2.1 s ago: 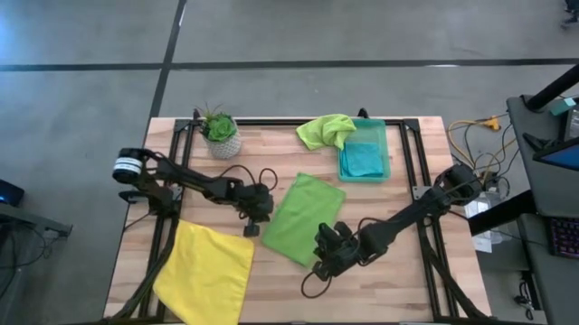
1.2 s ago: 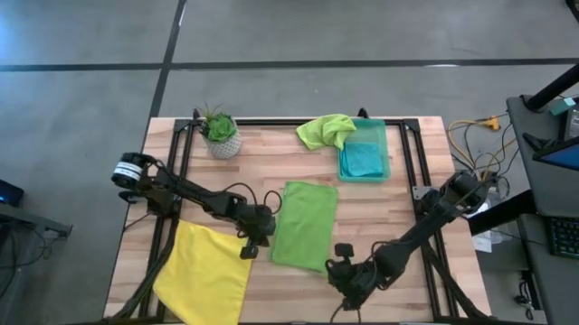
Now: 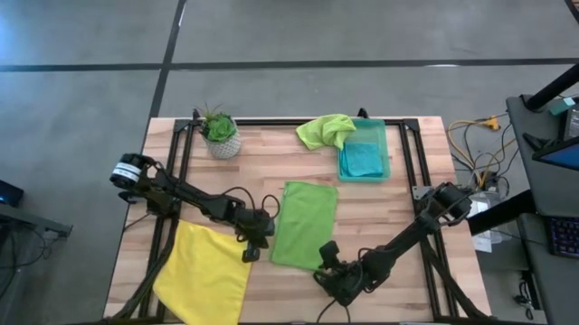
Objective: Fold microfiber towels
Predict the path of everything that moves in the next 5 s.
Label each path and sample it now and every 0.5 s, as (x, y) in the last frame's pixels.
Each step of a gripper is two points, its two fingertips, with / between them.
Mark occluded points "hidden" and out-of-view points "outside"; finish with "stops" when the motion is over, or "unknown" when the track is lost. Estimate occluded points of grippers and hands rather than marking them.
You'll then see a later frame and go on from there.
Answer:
green microfiber towel: (304, 227) (304, 227) (304, 227) (304, 227) (305, 228) (301, 238) (300, 261) (300, 255) (299, 250) (298, 246) (298, 244)
robot's left gripper: (267, 248)/(267, 248) (263, 257)/(260, 262) (274, 250)/(263, 259) (273, 256)/(266, 261) (269, 255)/(269, 255) (265, 271)/(265, 271) (273, 285)/(273, 285) (276, 265)/(276, 265) (278, 243)/(277, 243) (277, 234)/(277, 234) (274, 227)/(274, 228)
robot's right gripper: (321, 270)/(318, 262) (319, 268)/(319, 267) (318, 269)/(318, 269) (319, 271)/(319, 271) (319, 272)/(319, 271) (323, 283)/(323, 283) (330, 300)/(330, 300) (331, 265)/(331, 264) (328, 242)/(328, 242) (327, 232)/(327, 231) (326, 233)/(326, 232)

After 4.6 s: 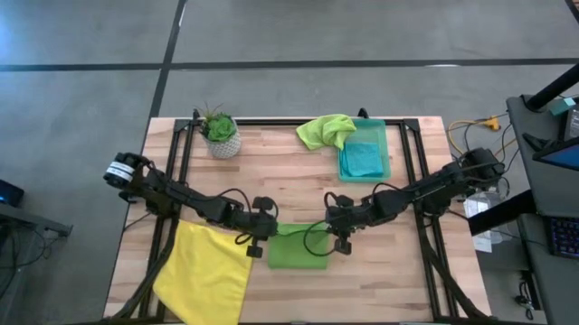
robot's left gripper: (277, 232)/(277, 232) (273, 225)/(273, 227) (275, 215)/(275, 225) (282, 218)/(282, 221) (278, 232)/(278, 232) (270, 253)/(270, 253) (278, 247)/(278, 247) (273, 249)/(271, 251) (278, 251)/(266, 259) (281, 254)/(267, 262) (282, 260)/(271, 265)
robot's right gripper: (327, 231)/(327, 231) (326, 231)/(326, 231) (321, 216)/(322, 211) (323, 234)/(325, 227) (323, 253)/(324, 251) (328, 235)/(328, 235) (319, 227)/(319, 227) (314, 268)/(314, 267) (312, 285)/(309, 271) (312, 281)/(311, 267) (312, 281)/(311, 267)

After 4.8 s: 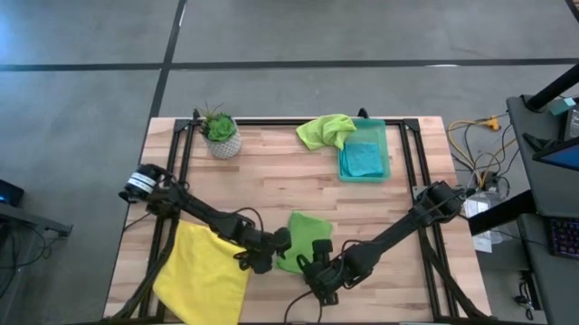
robot's left gripper: (284, 258)/(271, 265) (277, 261)/(272, 264) (274, 261)/(274, 261) (275, 260)/(275, 260) (275, 260)/(275, 260) (276, 260)/(276, 260) (278, 260)/(278, 260) (273, 267)/(273, 267) (273, 265)/(273, 265) (279, 250)/(279, 250) (288, 238)/(288, 238)
robot's right gripper: (312, 281)/(311, 267) (313, 280)/(312, 266) (313, 279)/(311, 265) (313, 281)/(308, 268) (319, 281)/(313, 269) (317, 281)/(311, 269) (313, 274)/(312, 274) (309, 280)/(309, 280) (309, 288)/(309, 288) (312, 282)/(312, 282) (320, 270)/(320, 270)

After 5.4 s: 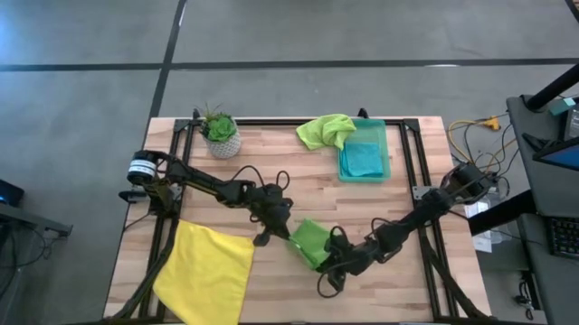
green microfiber towel: (312, 243) (314, 245) (314, 245) (314, 246) (316, 245) (318, 242) (320, 237) (323, 233) (325, 229) (332, 227) (339, 226)
robot's left gripper: (290, 237)/(290, 237) (290, 237)/(290, 237) (291, 237)/(291, 237) (292, 237)/(292, 237) (295, 236)/(295, 236) (302, 226)/(302, 226) (307, 223)/(307, 223) (313, 213)/(313, 213) (314, 211)/(314, 211) (326, 210)/(326, 210) (333, 209)/(333, 209)
robot's right gripper: (319, 274)/(319, 273) (319, 267)/(320, 264) (314, 260)/(314, 260) (313, 269)/(313, 269) (315, 266)/(315, 266) (323, 269)/(323, 269) (327, 246)/(327, 246) (314, 244)/(314, 244) (326, 250)/(326, 250) (335, 243)/(335, 243) (335, 251)/(335, 251)

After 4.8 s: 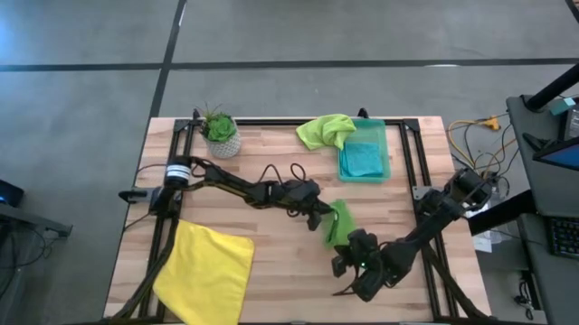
green microfiber towel: (339, 226) (339, 225) (339, 225) (339, 225) (337, 227) (330, 253) (329, 250) (324, 245) (319, 238) (316, 235) (315, 232)
robot's left gripper: (332, 209)/(332, 209) (333, 208)/(333, 208) (333, 207)/(333, 207) (334, 206)/(334, 206) (329, 217)/(329, 217) (315, 244)/(315, 244) (313, 238)/(313, 238) (310, 232)/(310, 232) (305, 226)/(305, 226) stops
robot's right gripper: (335, 247)/(335, 247) (334, 256)/(335, 255) (326, 246)/(339, 239) (325, 237)/(338, 232) (335, 246)/(335, 246) (341, 271)/(341, 271) (344, 263)/(344, 263) (341, 251)/(341, 251) (336, 244)/(336, 244) (331, 232)/(331, 231) (332, 224)/(332, 224)

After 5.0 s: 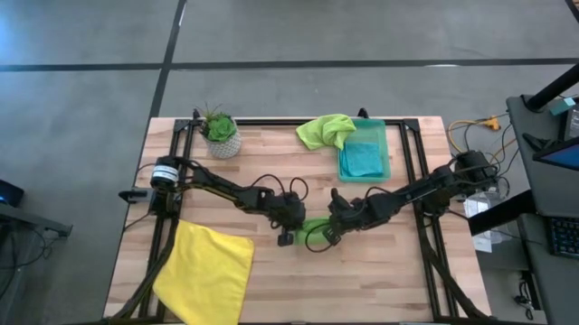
green microfiber towel: (315, 232) (313, 229) (308, 226) (308, 225) (308, 224) (309, 223) (308, 224) (308, 224) (309, 223) (308, 223) (305, 241)
robot's left gripper: (301, 226)/(301, 226) (304, 218)/(304, 218) (292, 216)/(292, 216) (292, 216)/(292, 216) (292, 217)/(292, 217) (292, 217)/(292, 217) (292, 217)/(292, 217) (293, 203)/(295, 217) (290, 200)/(295, 210) (289, 217)/(289, 218) (286, 236)/(286, 236)
robot's right gripper: (332, 224)/(332, 224) (331, 227)/(331, 227) (329, 224)/(329, 223) (327, 218)/(332, 214) (318, 228)/(320, 220) (316, 224)/(318, 213) (314, 230)/(316, 220) (313, 232)/(315, 218) (314, 230)/(319, 221) (326, 255)/(334, 254) (310, 260)/(318, 264)

